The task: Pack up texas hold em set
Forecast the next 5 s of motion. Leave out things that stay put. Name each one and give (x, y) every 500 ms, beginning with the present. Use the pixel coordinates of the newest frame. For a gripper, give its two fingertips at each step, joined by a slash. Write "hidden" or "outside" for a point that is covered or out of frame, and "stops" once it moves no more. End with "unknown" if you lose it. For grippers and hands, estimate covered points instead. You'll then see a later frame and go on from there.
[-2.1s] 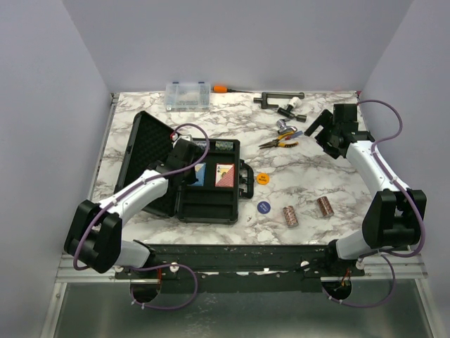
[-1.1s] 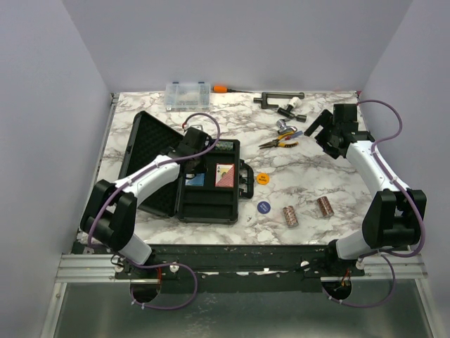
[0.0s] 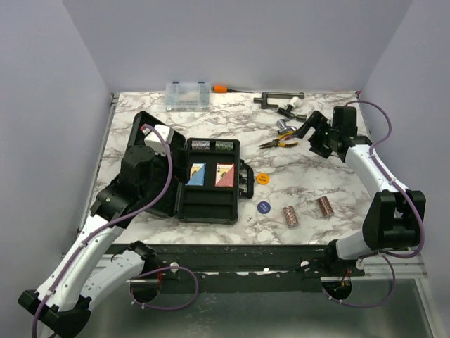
red and white chip stack: (290, 216) (290, 216) (290, 216) (290, 216) (290, 216) (290, 216) (289, 215) (282, 205) (276, 193) stops
robot's right gripper: (294, 135)/(310, 148) (289, 144)/(305, 158) (292, 162)/(310, 175) (281, 186)/(304, 194) (279, 201)/(302, 207) (282, 213)/(302, 218) (282, 213)/(294, 217) (277, 199)/(286, 201) (270, 189)/(286, 193) (272, 186)/(286, 186) (272, 188)/(283, 188)

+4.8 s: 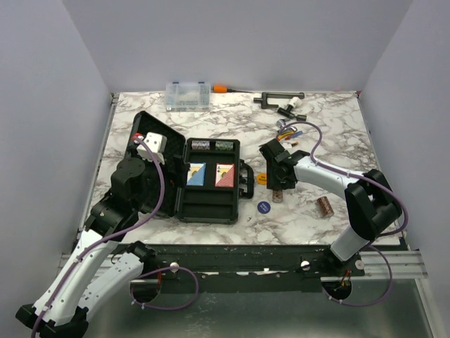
red and white chip stack: (278, 193) (275, 189) (273, 185) (259, 172) (243, 157) (229, 148) (216, 145) (206, 147) (202, 149) hidden hidden
robot's left gripper: (162, 156)/(189, 163) (163, 156)/(189, 163) (163, 156)/(189, 163) (162, 156)/(189, 163) (162, 156)/(189, 163) (162, 156)/(188, 163) (153, 155)/(181, 160) (141, 155)/(170, 157) stops
robot's right gripper: (272, 187)/(284, 187) (272, 189)/(281, 189) (270, 185)/(279, 185) (261, 162)/(269, 161) (244, 151)/(251, 148) (226, 147)/(231, 141) (214, 148)/(216, 140) (205, 152)/(206, 144) (199, 158)/(200, 150) stops

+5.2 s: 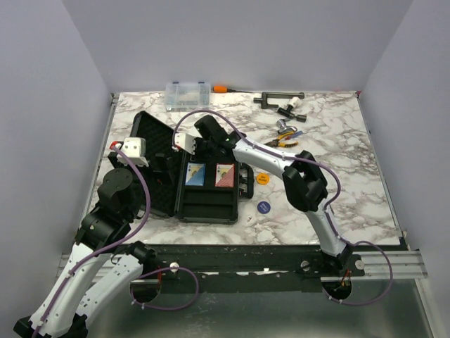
robot's right gripper: (196, 160)/(197, 152) (191, 161)/(192, 150) (192, 161)/(194, 148) (183, 139)/(183, 139) (177, 142)/(177, 142) (187, 156)/(187, 156) (192, 160)/(192, 160) (179, 149)/(179, 149) (185, 146)/(185, 146) (186, 152)/(186, 152) (194, 156)/(194, 156)

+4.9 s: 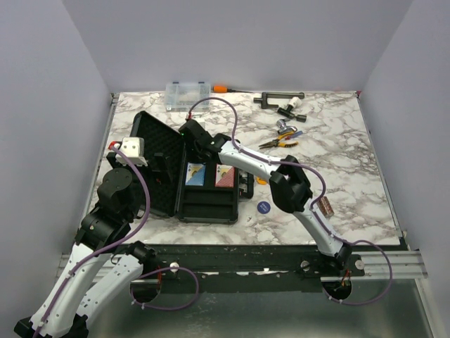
red and white chip stack: hidden (208, 154) (208, 154) hidden hidden (225, 158) (225, 158) (225, 158) (225, 158) (232, 161) (238, 162)
black poker case: (183, 171) (183, 171) (183, 171) (183, 171) (183, 171) (183, 171) (183, 171) (183, 171) (183, 171) (190, 170) (196, 170)
blue card deck: (195, 174) (195, 174) (195, 174) (195, 174) (195, 174) (195, 174) (195, 174) (195, 174) (195, 174) (201, 173) (206, 173)
robot's right gripper: (192, 157)/(192, 157) (189, 155)/(189, 155) (195, 140)/(195, 140) (202, 152)/(202, 152) (216, 160)/(216, 160) (211, 145)/(211, 145) (195, 140)/(195, 140) (190, 143)/(190, 143) (194, 143)/(194, 143) (206, 147)/(206, 147) (209, 144)/(215, 144)

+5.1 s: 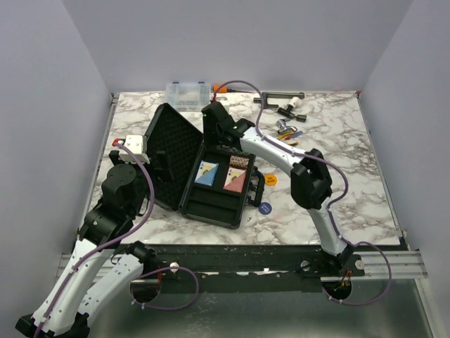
brown chip stack: hidden (325, 206) (325, 206) (325, 206) (325, 206) (325, 206) (323, 205) (319, 203) (286, 190) stops
robot's right gripper: (206, 139)/(218, 139) (232, 135)/(257, 134) (293, 158)/(316, 167) (321, 175)/(339, 194) (324, 192)/(338, 213) (319, 193)/(334, 214) (322, 196)/(333, 213) (315, 193)/(327, 205) (281, 184)/(295, 189) stops

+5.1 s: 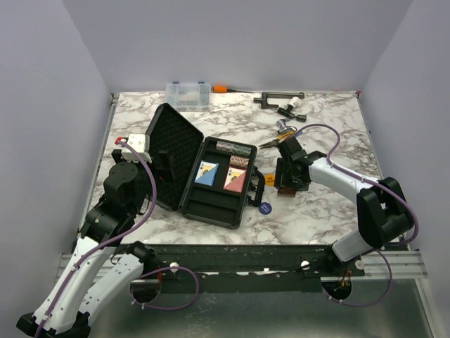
brown chip stack: (286, 192) (286, 192) (285, 189) (283, 180) (278, 170) (267, 161) (244, 148) (223, 147) (219, 152) (219, 156) (219, 158)
robot's right gripper: (279, 187)/(296, 189) (277, 189)/(298, 191) (279, 190)/(295, 192) (276, 180)/(292, 181) (273, 169)/(289, 171) (260, 161)/(276, 163) (239, 146)/(254, 150) (215, 144)/(230, 148) (211, 148)/(226, 152) (212, 153)/(227, 156) (213, 156)/(229, 157)

